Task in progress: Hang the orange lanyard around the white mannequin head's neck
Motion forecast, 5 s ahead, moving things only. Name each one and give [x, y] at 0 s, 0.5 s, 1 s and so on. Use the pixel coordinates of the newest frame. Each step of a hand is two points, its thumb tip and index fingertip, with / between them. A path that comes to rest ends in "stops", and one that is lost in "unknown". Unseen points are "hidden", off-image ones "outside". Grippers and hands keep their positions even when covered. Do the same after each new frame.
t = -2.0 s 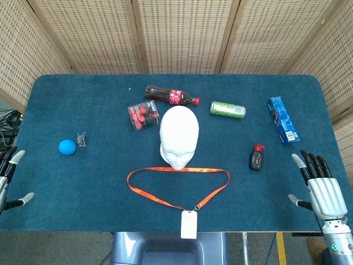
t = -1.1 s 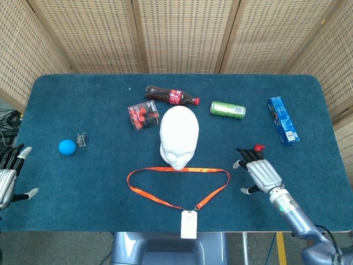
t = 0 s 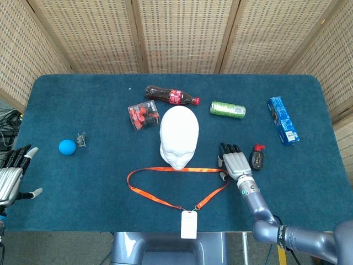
left robot hand: [41, 189]/[37, 149] [42, 189]/[37, 149] [47, 189]/[43, 148] [94, 174]/[100, 143] [127, 168]/[133, 154] [139, 170]/[142, 162] [144, 172]/[145, 167] [145, 172]/[145, 169] [142, 173]/[142, 171] [139, 171]/[139, 169] [137, 161]/[137, 159]
right robot hand: [221, 173]/[220, 166] [223, 174]/[222, 169] [222, 174]/[222, 172] [221, 176]/[222, 174] [221, 177]/[222, 175] [222, 178]/[223, 176] [223, 179]/[224, 176] [222, 180]/[223, 178] [223, 183]/[224, 181] [221, 185]/[222, 182] [219, 175]/[220, 172]

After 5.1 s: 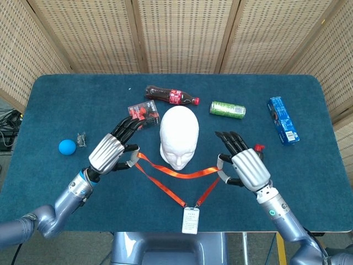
orange lanyard with white badge: [181, 193] [183, 162] [178, 142] [172, 124] [176, 145] [178, 145] stops
left robot hand: [137, 158]/[136, 156] [135, 140]/[133, 138] [133, 116]/[131, 114] [128, 105]/[125, 102] [129, 114]/[124, 71] [117, 120]/[113, 76] [76, 149]/[70, 106] [56, 168]/[47, 125] [57, 167]/[48, 125] stops
right robot hand: [218, 172]/[220, 168] [217, 153]/[219, 149] [218, 125]/[219, 122] [213, 104]/[216, 98] [211, 110]/[220, 68] [233, 114]/[241, 68] [280, 137]/[277, 109] [260, 178]/[249, 157] [232, 172]/[221, 153] [220, 171]/[209, 154] [218, 173]/[208, 157]

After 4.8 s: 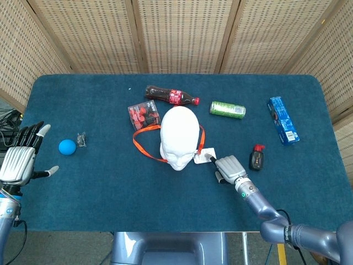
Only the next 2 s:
orange lanyard with white badge: [178, 145] [180, 151] [181, 161] [181, 172] [182, 179]
right robot hand: [217, 172]/[206, 155] [220, 178]/[209, 163] [221, 198]/[208, 184] [218, 215]/[205, 206] [214, 222]/[199, 215]

